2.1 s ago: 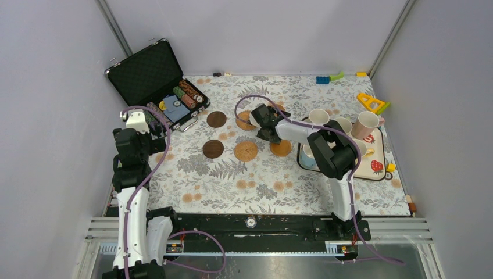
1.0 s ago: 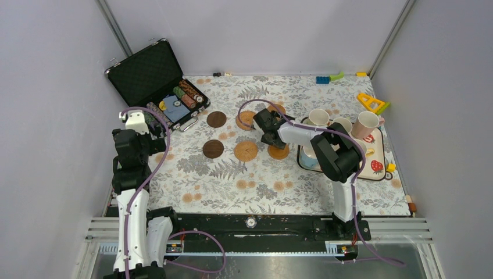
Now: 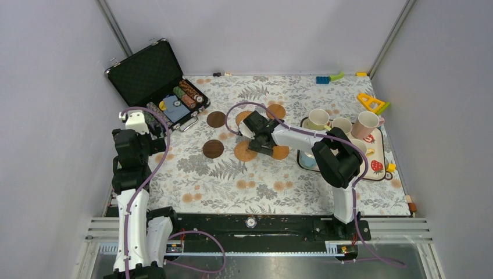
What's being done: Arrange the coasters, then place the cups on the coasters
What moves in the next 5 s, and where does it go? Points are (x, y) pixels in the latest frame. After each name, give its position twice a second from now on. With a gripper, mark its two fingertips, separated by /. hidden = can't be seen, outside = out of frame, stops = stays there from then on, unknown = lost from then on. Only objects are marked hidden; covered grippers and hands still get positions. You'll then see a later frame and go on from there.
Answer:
robot's right gripper: (271, 148)/(277, 129) (273, 150)/(278, 130) (271, 136)/(277, 116) (274, 105)/(281, 87) (279, 117)/(283, 99) (279, 123)/(283, 105) stops

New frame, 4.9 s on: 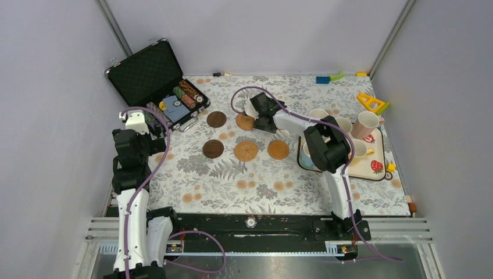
yellow mug: (356, 151) hidden hidden (356, 151) (356, 151) (356, 151) (355, 149) (355, 147) (353, 147) (346, 136) (336, 123)
robot's right gripper: (275, 125)/(281, 107) (283, 109)/(296, 89) (338, 159)/(358, 144) (366, 167)/(383, 152) (369, 168)/(377, 149) (372, 161)/(375, 141) (366, 161)/(368, 143) (362, 158)/(364, 147) (363, 156)/(364, 154) (376, 154)/(377, 152) (367, 135)/(369, 132)

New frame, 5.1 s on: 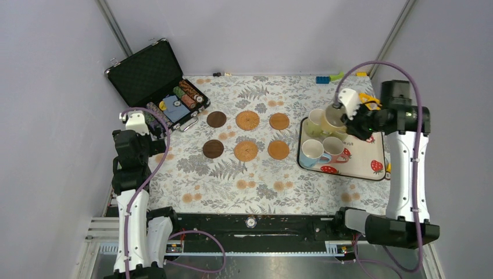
yellow mug: (334, 119) (306, 108) (280, 97) (279, 106) (280, 111) stops
robot's right gripper: (347, 131)/(349, 128) (291, 104)/(293, 102) (286, 109)/(289, 108) (285, 117)/(288, 115) (286, 122)/(288, 121) (286, 122)/(288, 121) (285, 122)/(287, 121) (285, 123)/(288, 122) (282, 131)/(296, 121) (307, 120)/(325, 103) (348, 159)/(362, 140)

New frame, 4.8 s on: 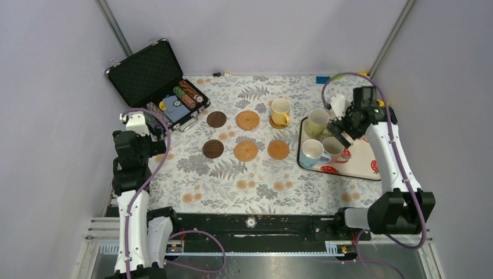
pink mug: (333, 150) (333, 150) (333, 150) (331, 148) (336, 156) (348, 133) (304, 110) (266, 97) (248, 101) (247, 110) (247, 112)
robot's right gripper: (343, 142)/(360, 125) (344, 166)/(354, 149) (338, 165)/(345, 152) (341, 159)/(343, 156) (348, 166)/(349, 164) (361, 147)/(363, 145) (321, 124)/(323, 121) (272, 105)/(273, 103) (257, 110)/(259, 108) (257, 119)/(259, 117) (257, 120)/(259, 118)

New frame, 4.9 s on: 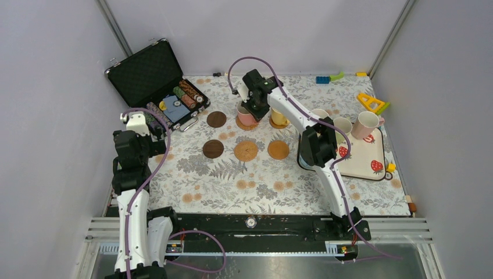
light blue mug: (312, 153) (312, 153) (312, 153) (312, 153) (312, 153) (312, 153) (312, 153) (312, 153) (312, 153) (311, 152) (301, 131)
robot's right gripper: (257, 121)/(259, 119) (257, 120)/(259, 118) (257, 119)/(259, 117) (255, 121)/(260, 114) (255, 125)/(267, 110) (294, 130)/(304, 109) (321, 161)/(332, 141) (317, 161)/(330, 145) (315, 167)/(325, 153) (319, 160)/(321, 157) (324, 140)/(327, 138)

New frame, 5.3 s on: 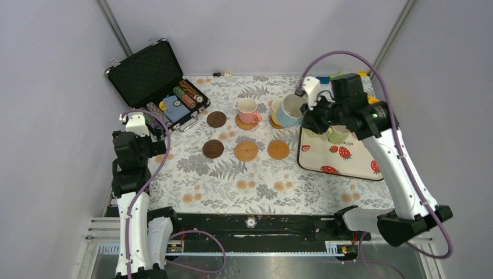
light blue mug: (291, 110) (234, 83) (214, 103) (214, 106) (213, 107) stops
robot's right gripper: (302, 125)/(304, 121) (246, 98)/(248, 95) (226, 114)/(227, 111) (224, 116)/(225, 113) (222, 116)/(224, 114) (223, 118)/(225, 115) (223, 120)/(225, 117) (223, 120)/(225, 117) (223, 120)/(225, 117) (222, 121)/(226, 116) (221, 121)/(227, 112)

